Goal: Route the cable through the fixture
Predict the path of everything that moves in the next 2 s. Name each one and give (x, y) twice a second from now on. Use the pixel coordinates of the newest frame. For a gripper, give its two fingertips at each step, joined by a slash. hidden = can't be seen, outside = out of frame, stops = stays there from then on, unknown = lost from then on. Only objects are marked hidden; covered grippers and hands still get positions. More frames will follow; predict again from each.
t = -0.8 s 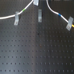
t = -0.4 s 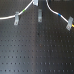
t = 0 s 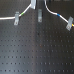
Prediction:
white cable with colored tape: (38, 8) (37, 8) (37, 8) (37, 9) (36, 10)
robot gripper: outside outside (37, 4)/(37, 2) (37, 6)/(37, 5) (35, 9)/(36, 7)

